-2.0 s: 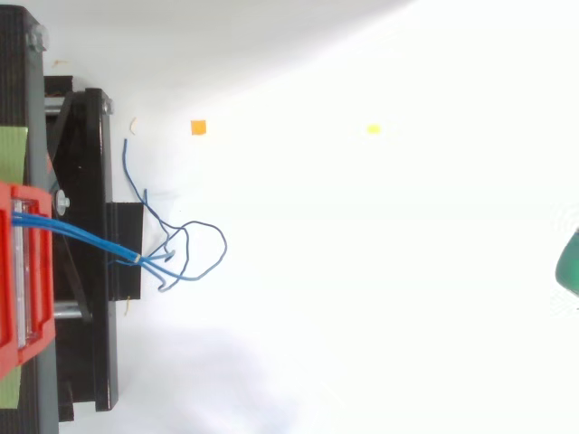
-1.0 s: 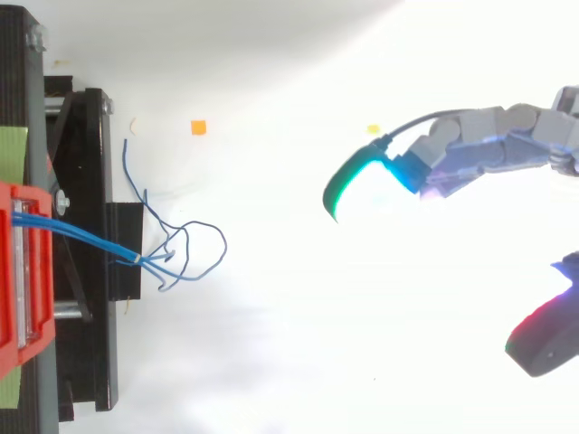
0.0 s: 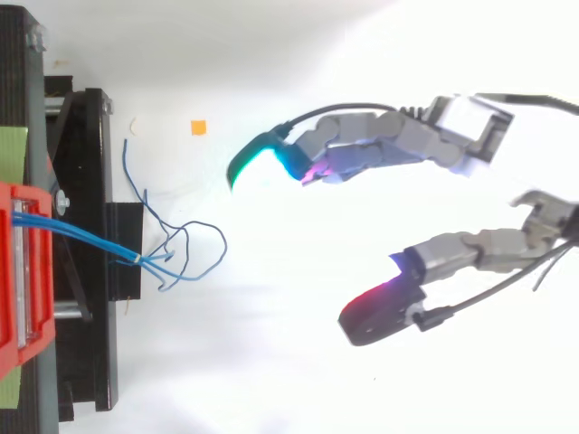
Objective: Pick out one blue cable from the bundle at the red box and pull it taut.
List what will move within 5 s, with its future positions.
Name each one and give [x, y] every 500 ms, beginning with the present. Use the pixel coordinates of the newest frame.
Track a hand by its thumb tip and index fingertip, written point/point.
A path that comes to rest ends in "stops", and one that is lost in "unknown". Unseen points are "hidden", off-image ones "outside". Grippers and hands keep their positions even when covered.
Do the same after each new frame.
blue cable: [138, 246] [138, 246] [138, 246] [138, 246] [138, 246] [138, 246] [139, 254] [140, 261] [144, 267] [149, 273] [151, 280]
tied blue cable bundle: [145, 255] [145, 255] [145, 255] [145, 255] [145, 255] [145, 255] [145, 263] [146, 270] [149, 276] [153, 282] [155, 288]
robot hand: [338, 311]/[246, 193] [286, 322]/[206, 213] [233, 324]/[164, 235] [203, 331]/[138, 248] [196, 339]/[130, 261] [186, 325]/[123, 267] [181, 334]/[119, 278] [176, 342]/[115, 288] [171, 345]/[116, 297] [165, 336]/[124, 306] [163, 329]/[131, 315]

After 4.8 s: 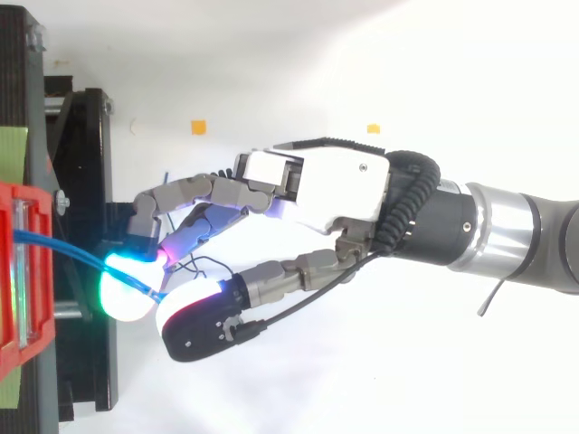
blue cable: [150, 278] [153, 282] [155, 286] [157, 289] [155, 278] [154, 267] [156, 259] [155, 259] [156, 258] [158, 258] [161, 257]
tied blue cable bundle: [154, 287] [156, 290] [159, 294] [161, 297] [160, 287] [160, 277] [161, 269] [159, 266] [161, 268] stops
robot hand: [162, 327]/[128, 313] [165, 331]/[134, 319] [167, 335]/[140, 326] [170, 338]/[146, 333] [169, 331]/[143, 320] [172, 327]/[141, 307] [179, 325]/[140, 298] [164, 302]/[141, 297] [171, 313]/[145, 299] [172, 311]/[148, 299] [166, 299]/[150, 298]

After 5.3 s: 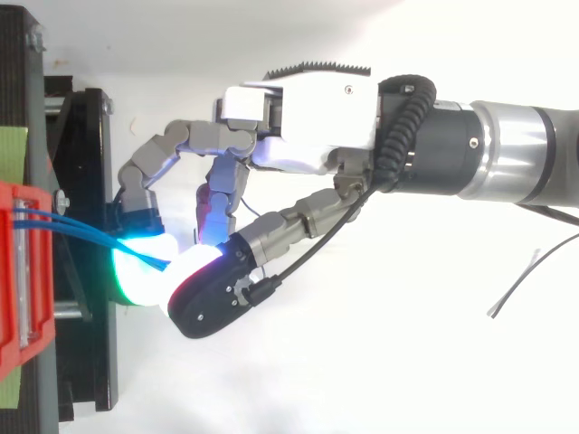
blue cable: [163, 257] [172, 250] [168, 253] [166, 253] [162, 256] [156, 257] [155, 257] [158, 257] [163, 257] [159, 257] [155, 257]
robot hand: [166, 304]/[152, 297] [185, 333]/[170, 293] [172, 306]/[162, 296] [167, 307]/[161, 296] [178, 322]/[153, 299] [163, 294]/[149, 300] [158, 287]/[150, 300] [168, 305]/[154, 299] [184, 331]/[160, 298] [171, 308]/[155, 300] [157, 285]/[150, 301]

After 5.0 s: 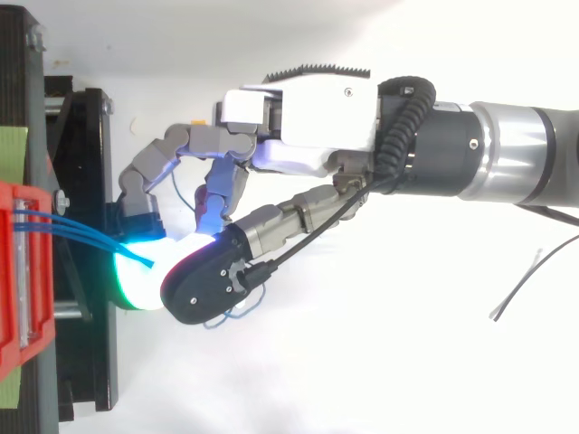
blue cable: [155, 257] [157, 259] [159, 261] [158, 262] [153, 258] [155, 259] [157, 261] [161, 262] [159, 262] [159, 260] [158, 244]
tied blue cable bundle: [158, 267] [161, 270] [165, 273] [163, 273] [157, 268] [159, 268] [161, 270] [166, 275] [164, 274] [164, 272] [162, 253]
robot hand: [157, 285]/[150, 301] [169, 306]/[150, 302] [181, 328]/[149, 302] [168, 305]/[148, 303] [156, 285]/[147, 300] [160, 289]/[151, 298] [167, 299]/[152, 299] [186, 331]/[151, 301] [174, 316]/[148, 304] [168, 297]/[149, 303] [163, 258]/[155, 283]

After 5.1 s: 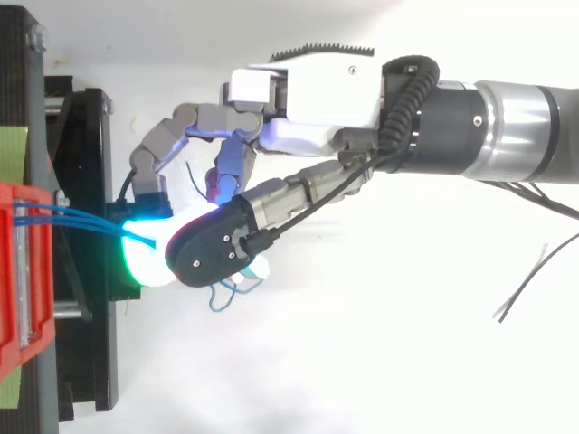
blue cable: [158, 241] [161, 234] [161, 247] [163, 253] [163, 259] [163, 259] [163, 261] [163, 264] [162, 261] [161, 257] [162, 254]
tied blue cable bundle: [162, 250] [165, 242] [166, 255] [167, 264] [166, 269] [166, 269] [166, 272] [166, 275] [165, 272] [164, 269] [165, 267]
robot hand: [162, 250]/[156, 278] [166, 245]/[161, 270] [175, 269]/[162, 272] [182, 281]/[157, 274] [175, 269]/[157, 281] [174, 271]/[161, 282] [176, 280]/[163, 282] [180, 287]/[163, 282] [178, 285]/[160, 282] stops

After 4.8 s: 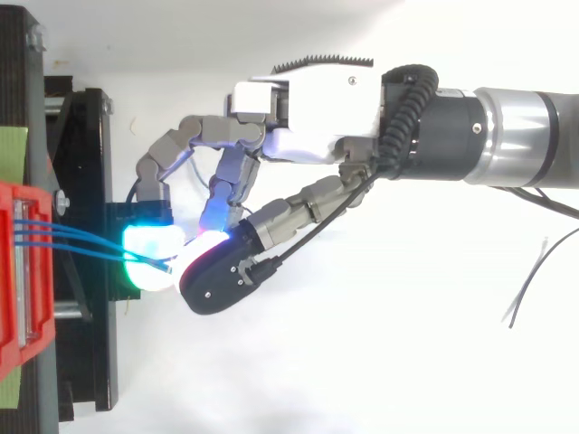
blue cable: [161, 255] [162, 252] [170, 251] [170, 245] [168, 239] [167, 241] [165, 243] [165, 248] [166, 248] [168, 251] [170, 253]
tied blue cable bundle: [164, 267] [166, 267] [170, 270] [163, 274] [150, 278] [147, 280] [147, 280] [145, 282] [144, 284] [142, 288] [140, 291]
robot hand: [175, 281]/[156, 282] [179, 288]/[159, 283] [196, 308]/[177, 283] [189, 296]/[182, 282] [186, 284]/[180, 283] [182, 277]/[174, 284] [167, 256]/[169, 283] [168, 258]/[164, 284] [170, 264]/[167, 288] [171, 272]/[168, 294] [179, 282]/[167, 298]

